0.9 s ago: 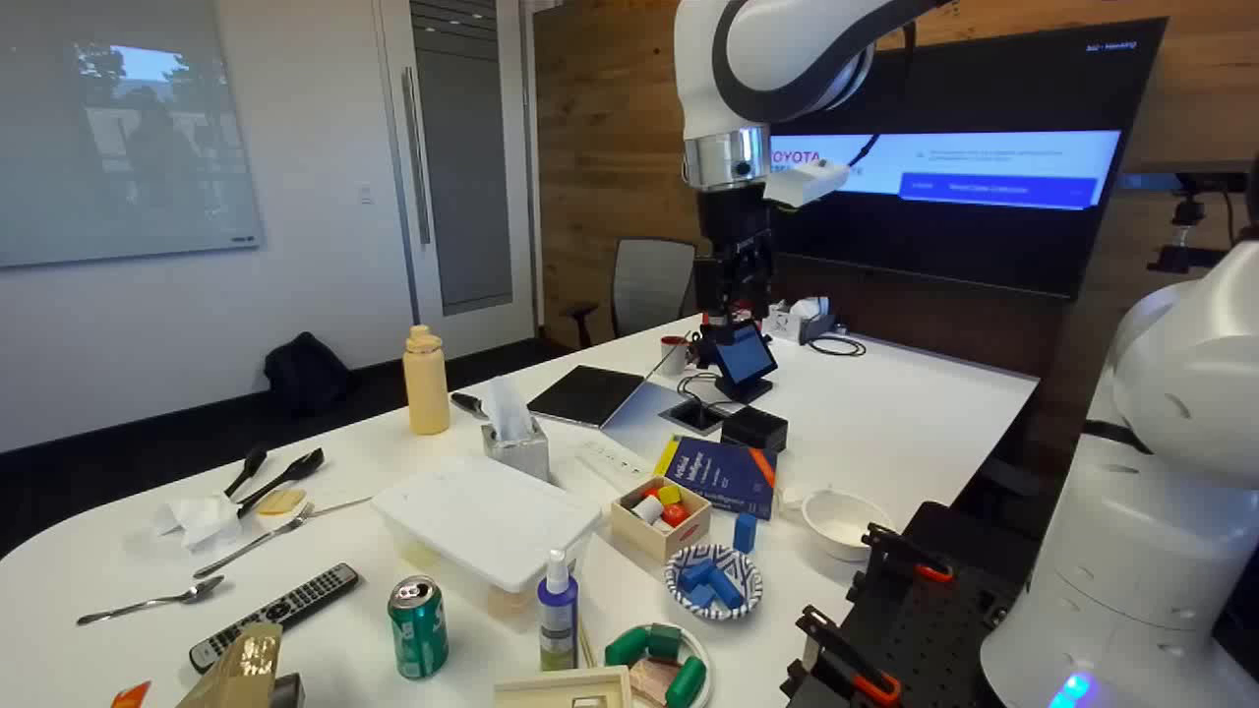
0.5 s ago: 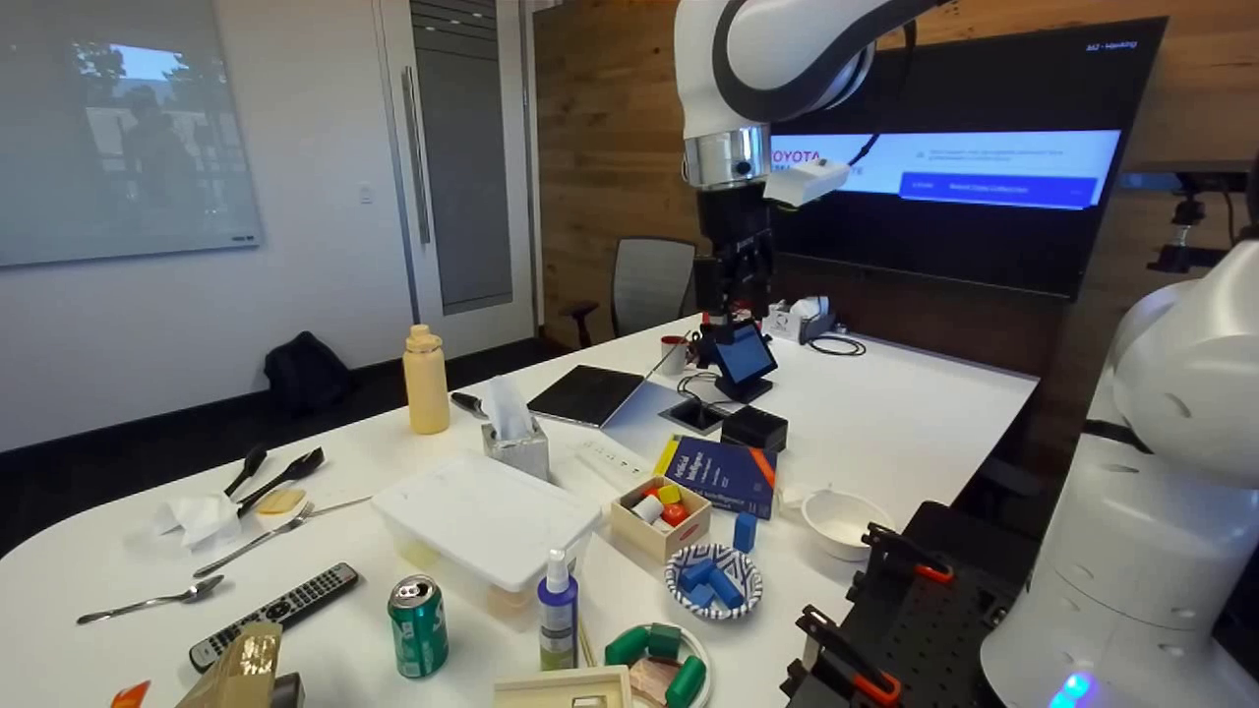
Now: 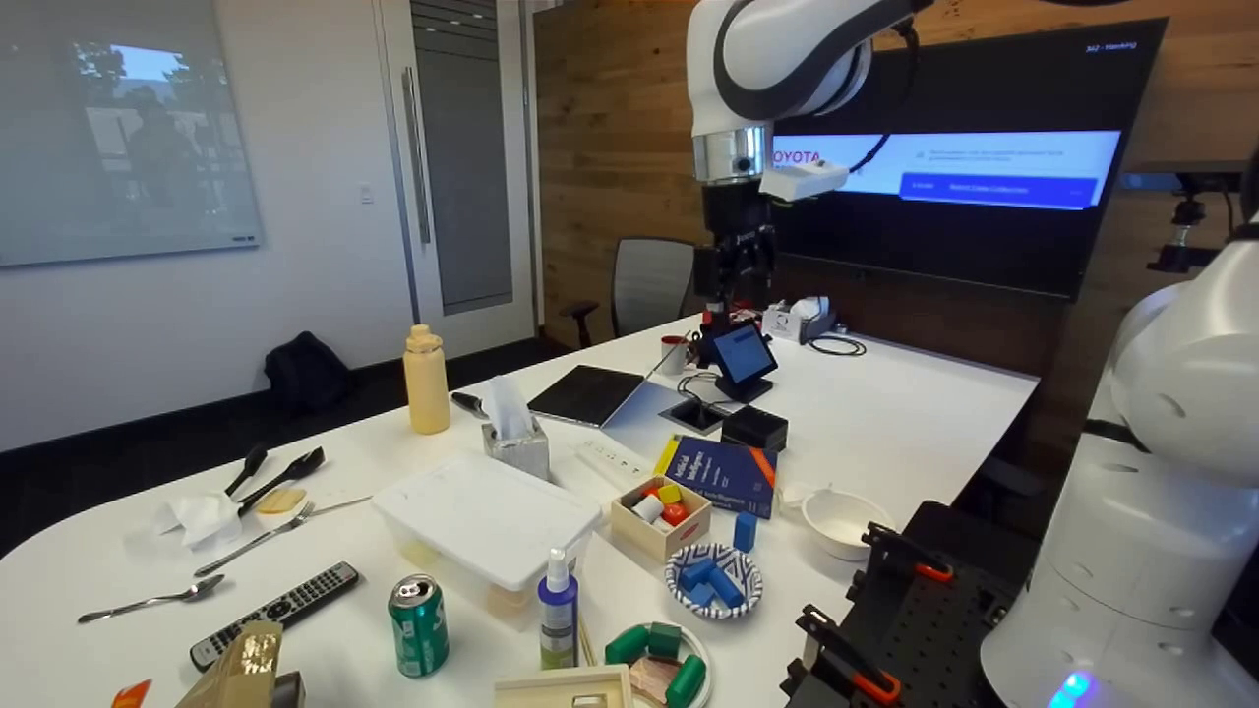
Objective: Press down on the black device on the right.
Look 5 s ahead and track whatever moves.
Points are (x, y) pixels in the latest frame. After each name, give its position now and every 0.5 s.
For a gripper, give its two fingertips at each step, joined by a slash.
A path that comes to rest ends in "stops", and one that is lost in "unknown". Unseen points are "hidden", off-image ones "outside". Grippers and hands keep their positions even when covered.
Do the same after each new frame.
gripper: (755, 310)/(720, 330) (757, 264)/(715, 268) (743, 276)/(702, 272) (755, 328)/(718, 326) (743, 366)/(727, 366) (745, 393)/(745, 393) (745, 410)/(745, 410) (744, 420)/(744, 420) stops

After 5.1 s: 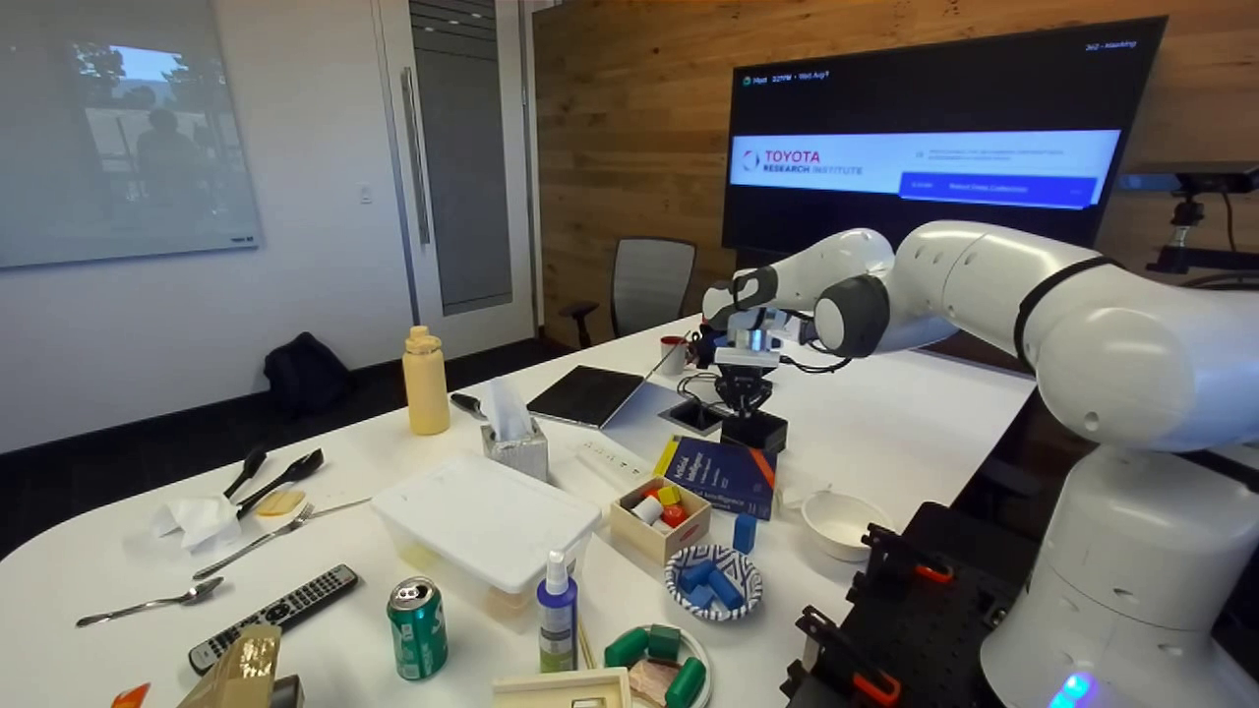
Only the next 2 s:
gripper: (742, 426)/(742, 426) (744, 427)/(744, 427) (742, 427)/(742, 427) (741, 414)/(741, 414) (731, 348)/(728, 348)

